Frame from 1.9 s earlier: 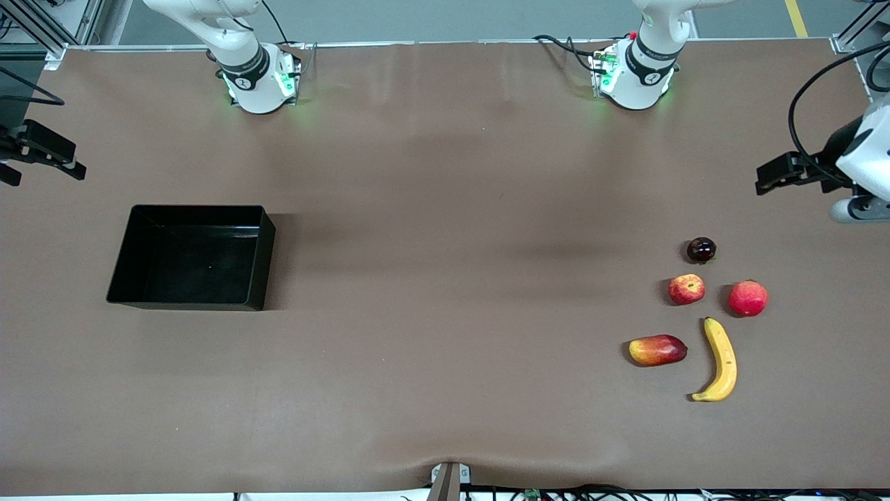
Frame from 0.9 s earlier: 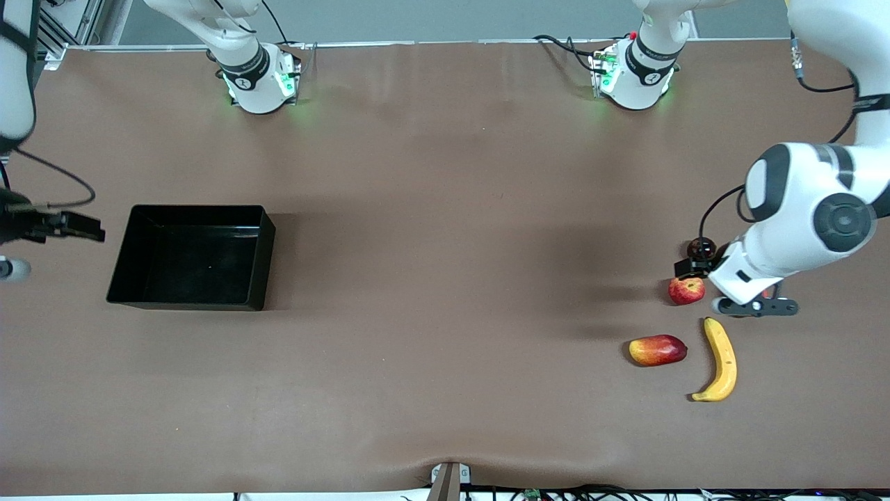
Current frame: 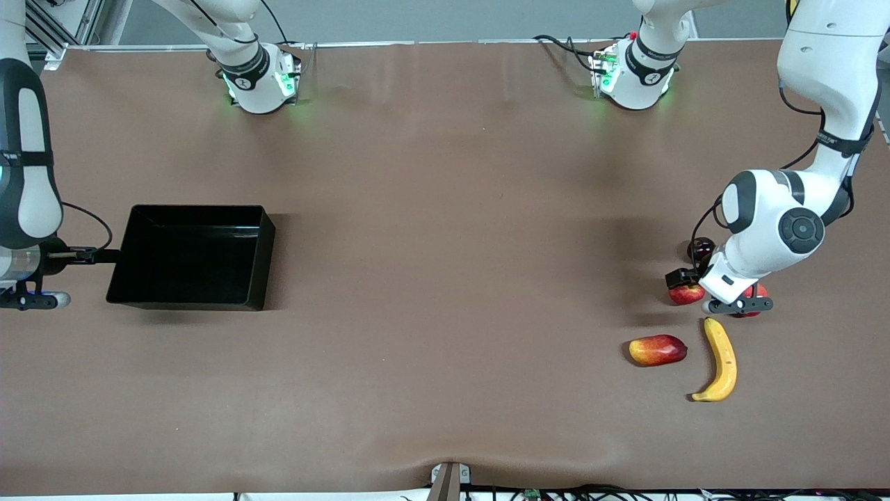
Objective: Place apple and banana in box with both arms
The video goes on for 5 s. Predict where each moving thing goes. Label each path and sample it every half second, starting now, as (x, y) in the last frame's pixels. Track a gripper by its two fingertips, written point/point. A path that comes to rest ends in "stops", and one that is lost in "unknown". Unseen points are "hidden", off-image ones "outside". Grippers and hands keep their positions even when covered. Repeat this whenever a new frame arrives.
black box: (192, 257) (192, 257) (192, 256) (195, 247) (250, 242) (351, 248) (428, 259) (451, 266) stops
red-yellow apple: (686, 289) (688, 291) (704, 293) (737, 268) (732, 257) (730, 254) (718, 251) (658, 247) (583, 249) hidden hidden
robot's left gripper: (671, 287)/(708, 284) (672, 293)/(698, 291) (693, 297)/(721, 295) (725, 266)/(761, 265) (707, 255)/(743, 252) (709, 252)/(746, 249) (700, 251)/(736, 247) (636, 246)/(670, 239) (557, 255)/(588, 246) (504, 252)/(534, 245) (483, 254)/(511, 248)
robot's right gripper: (81, 254)/(120, 255) (108, 254)/(138, 253) (129, 251)/(132, 251) (116, 241)/(118, 241) (176, 236)/(178, 236) (272, 242)/(274, 241) (366, 254)/(369, 254) (384, 257)/(386, 257) (379, 263)/(401, 263) (313, 252)/(353, 254) (242, 267)/(286, 272)

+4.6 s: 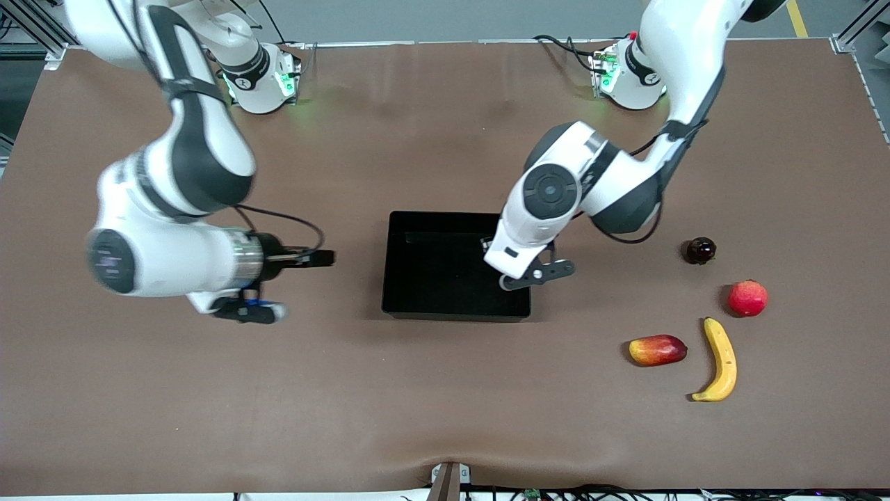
yellow banana: (720, 360) (720, 360) (720, 360) (720, 360) (720, 360) (720, 360) (720, 360) (720, 360) (706, 348) (691, 336) (595, 305)
robot's left gripper: (496, 253)/(525, 246) (483, 255)/(511, 249) (477, 250)/(502, 244) (467, 252)/(499, 243) (523, 280)/(563, 264) (657, 326)/(701, 319) (714, 343)/(758, 342) (717, 346)/(752, 347) (719, 349)/(734, 349) (725, 335)/(744, 336) (577, 285)/(594, 283)
robot's right gripper: (292, 254)/(332, 256) (233, 265)/(278, 270) (132, 240)/(178, 252) (38, 243)/(94, 241) (50, 231)/(102, 228) outside/(55, 196) outside/(58, 192) (16, 196)/(71, 192) outside/(54, 186) stops

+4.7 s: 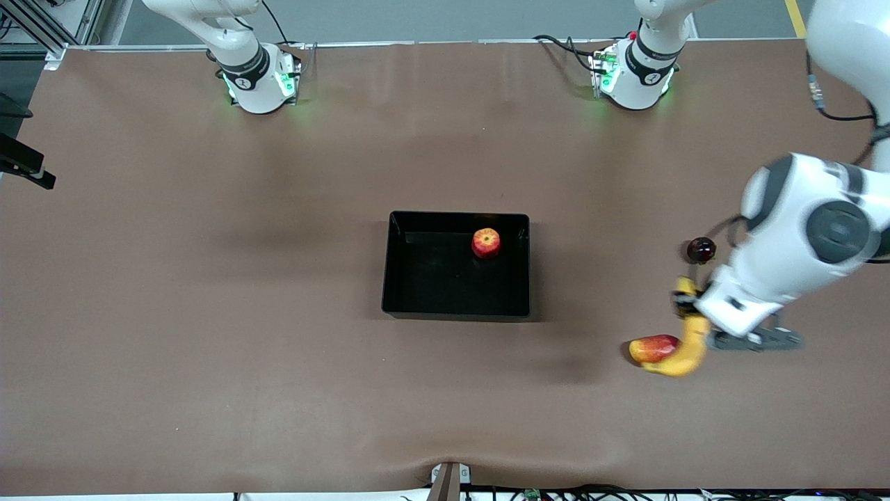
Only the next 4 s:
yellow banana: (686, 331) (538, 288) (451, 268) (435, 269) stops
robot's left gripper: (679, 314)/(698, 314) (517, 262)/(533, 260) (443, 257)/(458, 255) (435, 257)/(450, 255) (444, 275)/(480, 267) (601, 297)/(650, 278) (693, 273)/(750, 262) (742, 209)/(801, 204) (736, 172)/(796, 169)

